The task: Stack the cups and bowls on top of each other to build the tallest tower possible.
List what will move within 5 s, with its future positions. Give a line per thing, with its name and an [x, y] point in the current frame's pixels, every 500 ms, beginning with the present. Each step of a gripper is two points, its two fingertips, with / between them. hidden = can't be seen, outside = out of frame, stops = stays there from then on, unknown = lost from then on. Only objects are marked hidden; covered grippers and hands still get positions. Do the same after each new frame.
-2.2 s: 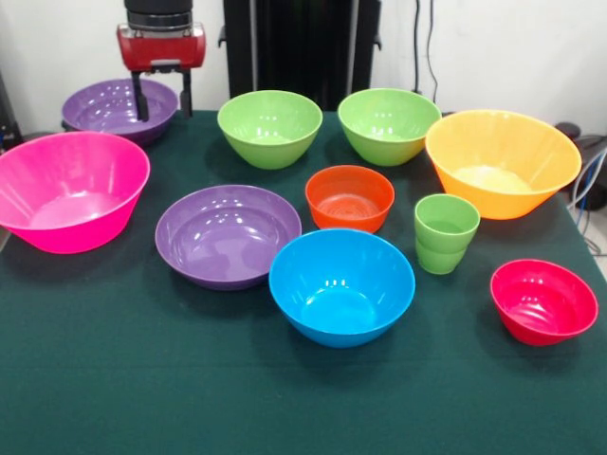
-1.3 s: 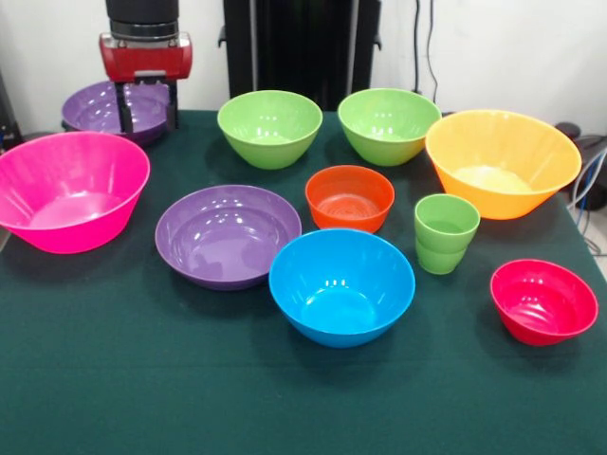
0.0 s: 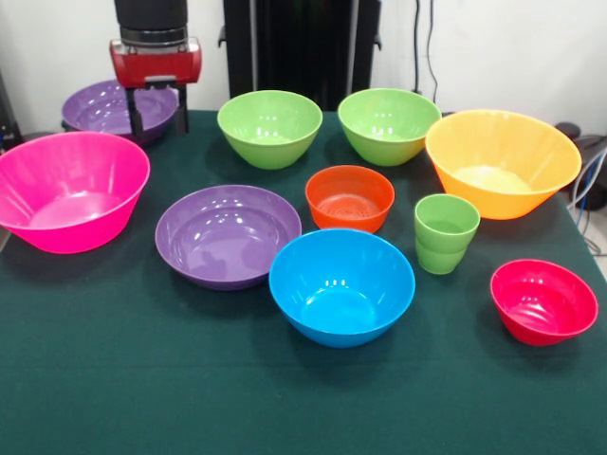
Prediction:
gripper: [138, 137]/[183, 134] [119, 124]/[164, 122] [112, 130]/[158, 129] [101, 140]/[149, 139] [95, 151]/[143, 150] [103, 156]/[150, 155] [105, 158]/[151, 156] [107, 159]/[153, 156] [110, 160]/[155, 157] [114, 163]/[159, 160] [121, 167]/[165, 163]

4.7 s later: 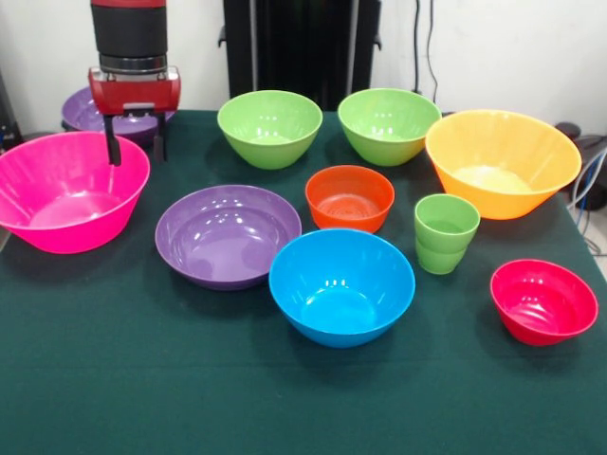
large pink bowl: [66, 191] [66, 191] [66, 191] [66, 191] [67, 191] [69, 190] [69, 181] [59, 181] [53, 176] [31, 113] [17, 64]
gripper: [116, 165]/[160, 161] [124, 169]/[168, 164] [129, 171]/[173, 166] [123, 173]/[166, 168] [106, 176]/[149, 171] [103, 182]/[145, 177] [120, 185]/[157, 180] [123, 180]/[140, 178] [118, 173]/[135, 172] [89, 114]/[105, 113] [72, 66]/[88, 67]

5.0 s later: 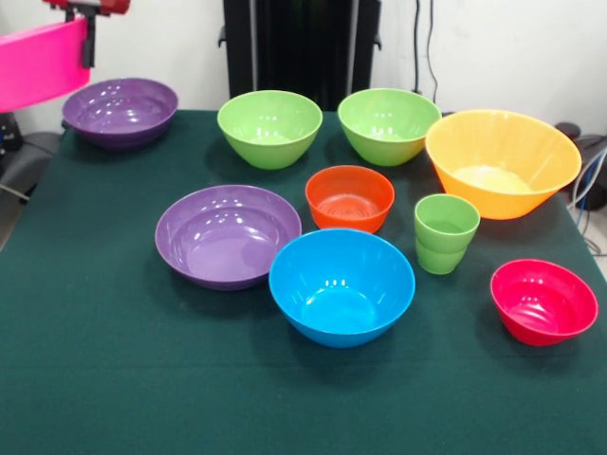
large pink bowl: [17, 64] [27, 54] [131, 103] [216, 131] [285, 97] [340, 38] [350, 10] [356, 3] [360, 0] [373, 0] [377, 0]
green bowl: [270, 128] [270, 128] [285, 123] [298, 115] [309, 97] [317, 80] hidden hidden hidden hidden hidden
green bowl: [389, 126] [389, 126] [390, 125] [392, 125] [402, 115] [415, 102] stops
gripper: [72, 66]/[88, 67] [82, 54]/[99, 55] [182, 91]/[197, 88] [263, 110]/[277, 104] [318, 67]/[326, 58] [352, 6]/[356, 0] [360, 0]/[364, 0] [366, 0]/[369, 0] [370, 0]/[373, 0] [381, 0]/[384, 0] [384, 0]/[387, 0]

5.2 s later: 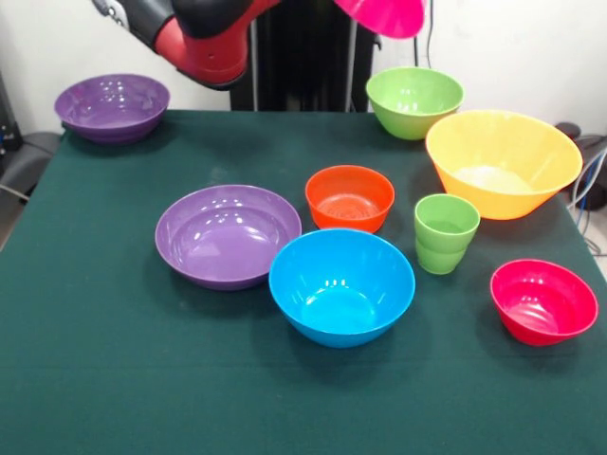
large pink bowl: [377, 0] [367, 0] [341, 25] [322, 49] [321, 55] [332, 52] [352, 45] [363, 48] [365, 50] [370, 58] [363, 74]
shallow purple bowl: [112, 108] [112, 108] [112, 108] [107, 99] [109, 97] [102, 108] [85, 119] stops
green bowl: [414, 102] [414, 102] [414, 102] [414, 102] [414, 102] [416, 103] [419, 104] [423, 104] [426, 103] [431, 101] [437, 93]
gripper: [385, 0]/[387, 0] [372, 0]/[374, 0] [343, 0]/[343, 0] [324, 11]/[323, 3] [323, 18]/[322, 7] [334, 13]/[333, 5] [354, 2]/[354, 1] [365, 0]/[365, 0] [368, 1]/[368, 0] [374, 9]/[374, 0] [368, 25]/[368, 14]

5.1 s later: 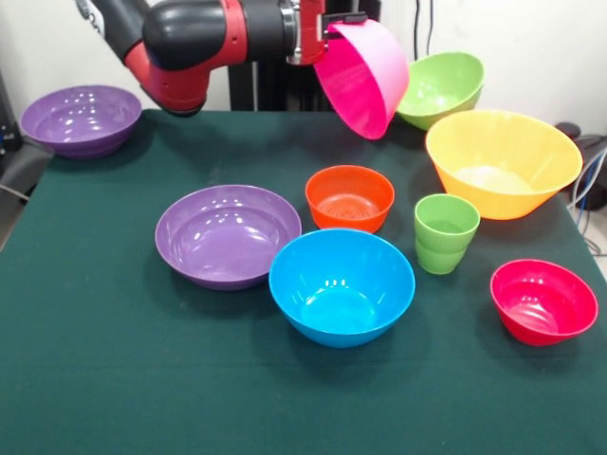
large pink bowl: [361, 77] [363, 77] [364, 77] [363, 77] [364, 77] [360, 75] [360, 75] [360, 75] [357, 72] [351, 68] [390, 113]
shallow purple bowl: [82, 121] [82, 121] [82, 121] [82, 121] [82, 121] [82, 121] [82, 121] [82, 121] [82, 121] [82, 121] [57, 122]
green bowl: [438, 91] [459, 102] stops
gripper: [367, 28]/[366, 17] [370, 28]/[369, 16] [370, 28]/[369, 17] [369, 28]/[368, 17] [369, 27]/[368, 16] [364, 27]/[363, 15] [363, 27]/[362, 15] [363, 27]/[362, 15] [358, 30]/[356, 10] [348, 36]/[344, 2] [311, 39]/[308, 3]

